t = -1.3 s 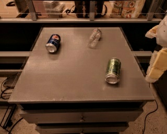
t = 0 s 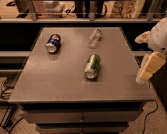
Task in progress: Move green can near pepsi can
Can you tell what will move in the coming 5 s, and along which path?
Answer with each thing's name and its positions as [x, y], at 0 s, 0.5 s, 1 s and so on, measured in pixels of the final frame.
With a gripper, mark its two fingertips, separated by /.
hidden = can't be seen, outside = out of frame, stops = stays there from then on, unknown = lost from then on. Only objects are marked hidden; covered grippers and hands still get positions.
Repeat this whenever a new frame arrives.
green can: [92, 66] [89, 65] [85, 65] [85, 65] [85, 65] [84, 65] [83, 64] [84, 65] [82, 64] [78, 60] [73, 53]
robot gripper: [138, 82]/[135, 40] [129, 81]/[130, 44] [120, 81]/[124, 48] [114, 80]/[121, 48] [108, 79]/[117, 48] [100, 78]/[110, 48] [87, 77]/[98, 48] [79, 77]/[91, 49] [74, 75]/[85, 51] [70, 70]/[81, 50] [65, 61]/[75, 44]

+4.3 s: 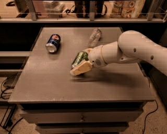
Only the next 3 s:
green can: [80, 63] [74, 56] [69, 48] [65, 44] [64, 44] [63, 46] [63, 46]
robot gripper: [72, 73]/[82, 52] [67, 64]/[77, 46] [62, 55]/[71, 40] [58, 49]/[66, 36] [57, 47]/[65, 37] [56, 48]/[65, 38] [57, 49]/[65, 39]

